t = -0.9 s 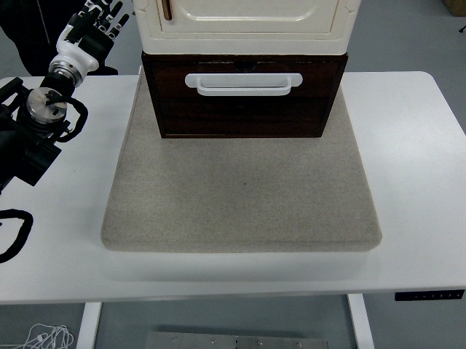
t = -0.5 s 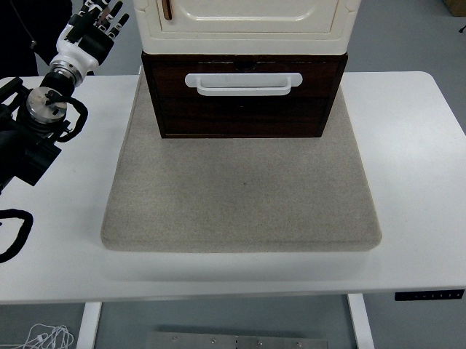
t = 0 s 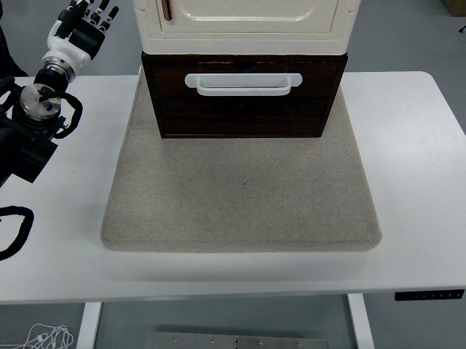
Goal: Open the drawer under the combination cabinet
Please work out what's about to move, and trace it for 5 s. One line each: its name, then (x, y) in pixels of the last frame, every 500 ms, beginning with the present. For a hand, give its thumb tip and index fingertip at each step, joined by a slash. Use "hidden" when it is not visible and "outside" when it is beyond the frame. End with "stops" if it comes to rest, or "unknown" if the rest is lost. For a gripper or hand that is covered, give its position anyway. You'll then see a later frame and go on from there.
black and white robot hand: (84, 4)/(95, 0) outside outside outside outside (291, 81)/(327, 5) (262, 117)/(292, 59) (255, 125)/(277, 72) (250, 120)/(273, 69) (242, 128)/(263, 77) (242, 131)/(262, 82)

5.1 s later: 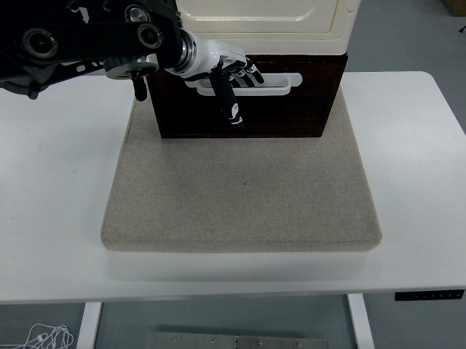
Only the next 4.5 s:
dark wooden drawer with white handle: (245, 80) (245, 84) (245, 90) (246, 94) stops
black and white robot hand: (242, 132)/(262, 82) (240, 141)/(266, 94) (239, 149)/(271, 104) (243, 153)/(277, 109) (249, 156)/(287, 112) (267, 142)/(312, 95) (352, 7)/(379, 0) outside outside outside

